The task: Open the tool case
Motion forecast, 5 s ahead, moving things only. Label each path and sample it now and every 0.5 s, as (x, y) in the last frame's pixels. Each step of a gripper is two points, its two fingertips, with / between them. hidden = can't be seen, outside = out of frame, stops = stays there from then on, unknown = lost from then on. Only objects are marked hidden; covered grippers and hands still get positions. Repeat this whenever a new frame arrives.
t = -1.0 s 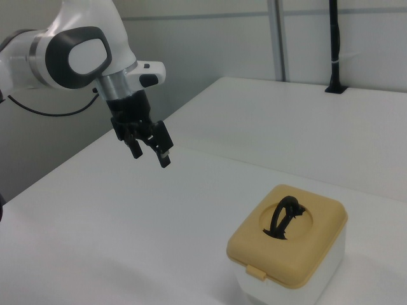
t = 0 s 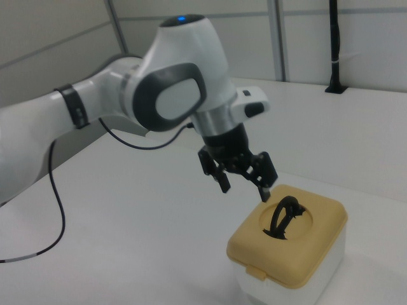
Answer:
tan lid with black handle: (287, 234) (287, 234) (287, 234) (287, 234) (264, 216) (240, 199) (213, 203) (185, 213) (165, 222) (173, 228) (179, 233)
gripper: (265, 199)/(228, 191) (290, 218)/(254, 209) (297, 223)/(268, 213) (286, 217)/(276, 215) (287, 213)/(283, 212) (253, 184)/(249, 184) (180, 176)/(177, 175) (157, 189)/(154, 188) (166, 209)/(164, 208) (173, 217)/(171, 216) (180, 216)/(169, 213)

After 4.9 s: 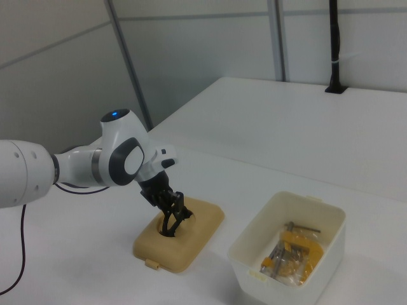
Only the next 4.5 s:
gripper: (179, 218)/(170, 216) (190, 196)/(167, 193) (194, 188)/(163, 183) (200, 193)/(169, 185) (214, 208)/(182, 197) (213, 208)/(181, 196) (212, 199)/(176, 192) (206, 200)/(173, 191) (195, 190)/(162, 183) (196, 187)/(164, 180)

